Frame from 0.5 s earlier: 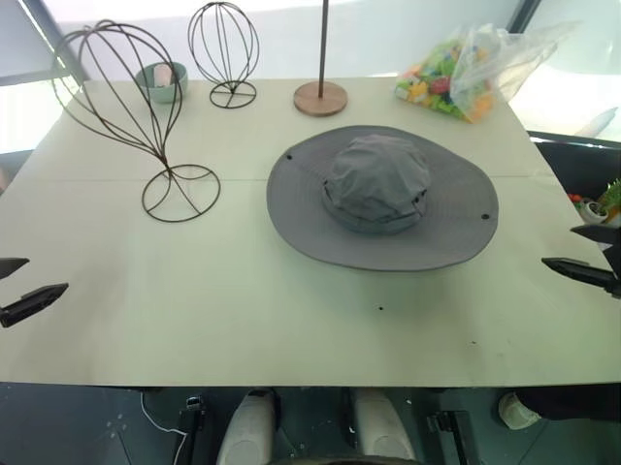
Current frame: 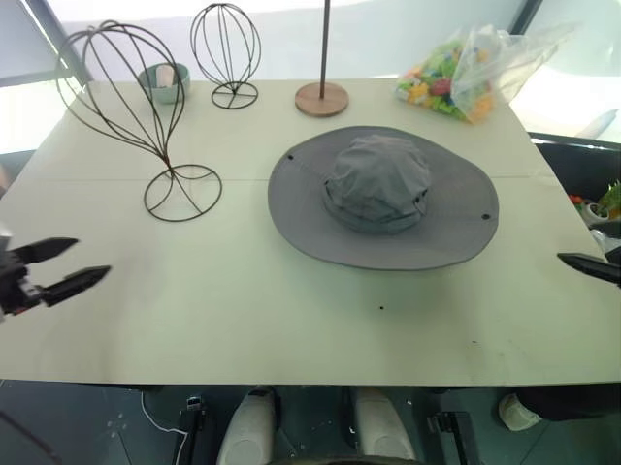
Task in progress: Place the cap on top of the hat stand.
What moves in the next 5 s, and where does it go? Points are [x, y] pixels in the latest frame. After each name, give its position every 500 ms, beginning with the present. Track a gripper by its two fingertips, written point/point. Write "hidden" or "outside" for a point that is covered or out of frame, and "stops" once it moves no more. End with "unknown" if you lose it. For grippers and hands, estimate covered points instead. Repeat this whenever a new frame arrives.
gray wide-brimmed hat: [382, 196] [381, 195] [379, 194] [376, 193] [366, 172] [309, 37] [189, 5] [82, 44] [87, 74] [85, 85] [95, 100]
left gripper: [79, 240]/[112, 267] [132, 235]/[157, 267] [186, 231]/[202, 267] [227, 226]/[238, 265] [218, 217]/[233, 256] [141, 201]/[172, 228] [40, 242]/[83, 254] [0, 234]/[22, 241] [0, 228]/[12, 233] stops
right gripper: [589, 227]/[557, 255] [523, 230]/[499, 259] [457, 233]/[441, 263] [401, 243]/[396, 258] [394, 207]/[391, 215] [342, 51]/[341, 59] [196, 0]/[196, 4] [158, 53]/[159, 62] [169, 81]/[170, 90] [160, 86]/[161, 103] [168, 94]/[173, 144]

